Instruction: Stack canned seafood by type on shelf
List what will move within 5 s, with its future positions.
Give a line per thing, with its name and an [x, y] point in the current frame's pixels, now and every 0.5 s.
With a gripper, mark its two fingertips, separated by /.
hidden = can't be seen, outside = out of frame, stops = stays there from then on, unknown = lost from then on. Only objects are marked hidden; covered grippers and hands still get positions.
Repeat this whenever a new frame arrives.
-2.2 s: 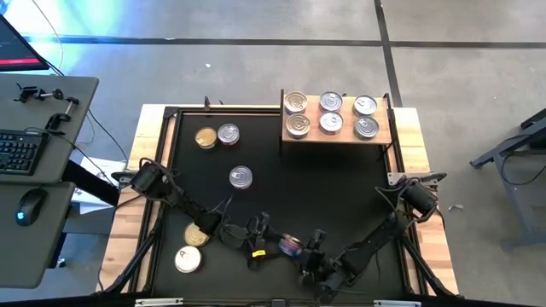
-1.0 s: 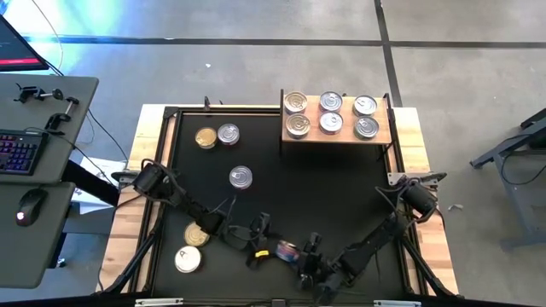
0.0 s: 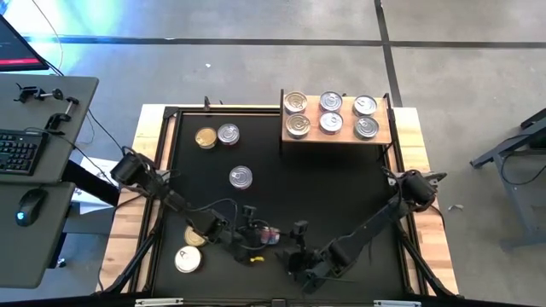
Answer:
blue-labelled can with pale lid: [270, 235] [267, 233] [265, 231] [265, 229] [269, 229] [277, 229] [292, 195] [294, 128] [295, 109] [295, 100] [296, 96]
left gripper: [275, 228]/[272, 244] [273, 225]/[271, 243] [272, 223]/[270, 241] [272, 222]/[270, 240] [272, 218]/[270, 241] [269, 217]/[267, 244] [266, 213]/[264, 236] [269, 196]/[270, 214] [264, 167]/[266, 185] [262, 157]/[264, 174] [261, 158]/[264, 174]
right gripper: [275, 255]/[282, 234] [268, 249]/[275, 228] [263, 243]/[268, 222] [261, 240]/[266, 221] [264, 239]/[270, 220] [274, 239]/[279, 222] [288, 205]/[294, 187] [290, 140]/[296, 120] [291, 122]/[295, 101] [292, 115]/[295, 91] [292, 117]/[295, 89]

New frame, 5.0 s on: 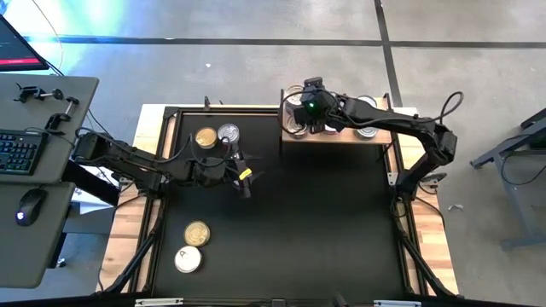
red can with silver lid: [241, 178] [241, 178] [259, 193] [277, 209] [281, 210] [282, 204] [282, 203] [283, 202] [287, 204] [291, 207] [309, 175]
left gripper: [261, 158]/[264, 174] [243, 162]/[253, 184] [262, 182]/[260, 203] [279, 199]/[273, 220] [283, 200]/[275, 221] [284, 195]/[276, 216] [285, 194]/[277, 215] [286, 193]/[278, 213] [290, 193]/[283, 214] [289, 192]/[283, 218] [276, 199]/[273, 213]
right gripper: [292, 117]/[295, 89] [295, 162]/[298, 138] [297, 200]/[298, 186] [299, 217]/[300, 203] [296, 229]/[299, 210] [291, 234]/[295, 211] [288, 230]/[293, 206] [285, 225]/[292, 201] [284, 220]/[292, 199] [287, 218]/[295, 201] [305, 185]/[312, 167]

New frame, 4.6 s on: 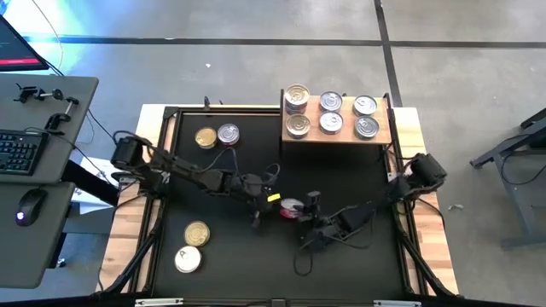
red can with silver lid: [292, 208] [314, 167] [326, 121] [329, 102] [330, 100] [332, 96] stops
left gripper: [288, 191]/[282, 218] [273, 201]/[270, 212] [268, 206]/[267, 210] [269, 208]/[268, 212] [269, 209]/[268, 213] [270, 209]/[269, 212] [267, 209]/[267, 212] [256, 205]/[256, 209] [239, 198]/[239, 202] [225, 173]/[231, 181] [214, 140]/[226, 156]
right gripper: [288, 218]/[295, 201] [309, 177]/[316, 159] [321, 132]/[328, 113] [324, 113]/[331, 94] [325, 112]/[333, 91] [325, 109]/[334, 87] [323, 104]/[336, 84] [323, 103]/[336, 85] [313, 165]/[318, 154] [304, 210]/[305, 205] [301, 212]/[302, 209]

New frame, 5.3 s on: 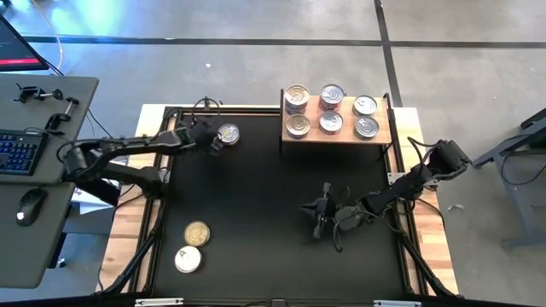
can with gold lid: [206, 138] [229, 168] [243, 189] [257, 211] [260, 212] [266, 211] [271, 208] [272, 206] [275, 206] [279, 209] [280, 213]
red can with silver lid: [229, 135] [240, 133] stops
left gripper: [210, 125]/[220, 145] [232, 158]/[224, 177] [245, 180]/[236, 199] [258, 201]/[248, 221] [262, 202]/[252, 222] [269, 202]/[260, 222] [272, 198]/[267, 219] [274, 197]/[269, 218] [277, 197]/[271, 218] [281, 199]/[275, 220] [284, 202]/[277, 225]
right gripper: [299, 208]/[300, 206] [299, 207]/[300, 205] [299, 207]/[300, 204] [299, 206]/[299, 204] [298, 206]/[299, 203] [297, 209]/[298, 204] [296, 223]/[297, 212] [288, 226]/[287, 210] [283, 226]/[282, 207] [279, 223]/[281, 203] [278, 224]/[281, 204]

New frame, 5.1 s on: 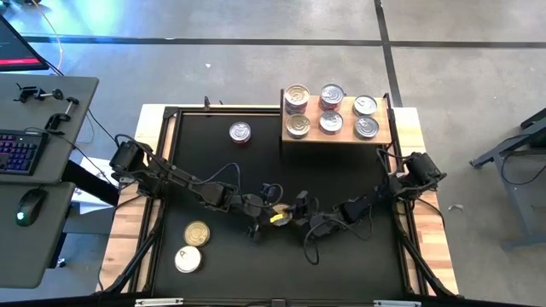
can with gold lid: [281, 214] [292, 214] [345, 142] [362, 104] [364, 103] stops
left gripper: [285, 202]/[277, 226] [273, 198]/[267, 223] [265, 206]/[265, 210] [266, 206]/[266, 210] [266, 206]/[266, 210] [266, 206]/[266, 210] [265, 208]/[265, 211] [261, 209]/[261, 213] [246, 215]/[242, 223] [214, 234]/[200, 252] [202, 245]/[181, 266]
right gripper: [277, 224]/[281, 205] [288, 224]/[293, 206] [340, 153]/[347, 134] [357, 114]/[365, 96] [358, 115]/[367, 94] [354, 124]/[364, 100] [335, 171]/[343, 148] [314, 224]/[319, 207] [310, 224]/[314, 210] [303, 220]/[307, 206] [299, 217]/[303, 202]

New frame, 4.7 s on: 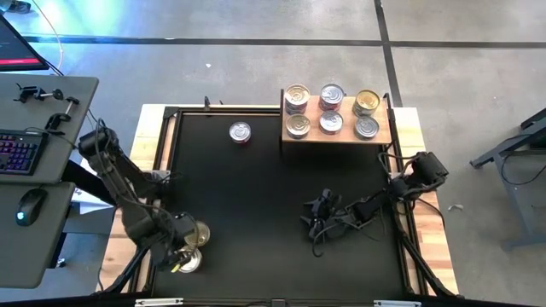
can with shiny pale lid: [189, 259] [189, 259] [189, 259] [246, 223] [257, 214] [268, 205] [269, 208] stops
left gripper: [201, 241]/[183, 263] [203, 248]/[179, 267] [201, 253]/[182, 269] [241, 212]/[247, 235] [254, 203]/[257, 226] [267, 195]/[268, 217] [271, 197]/[268, 219] stops
right gripper: [300, 218]/[304, 204] [298, 216]/[302, 201] [297, 216]/[301, 201] [296, 214]/[300, 200] [296, 223]/[298, 205] [295, 232]/[296, 210] [286, 225]/[286, 204] [285, 221]/[281, 204] [279, 224]/[277, 205] [272, 223]/[272, 203] [269, 221]/[271, 202]

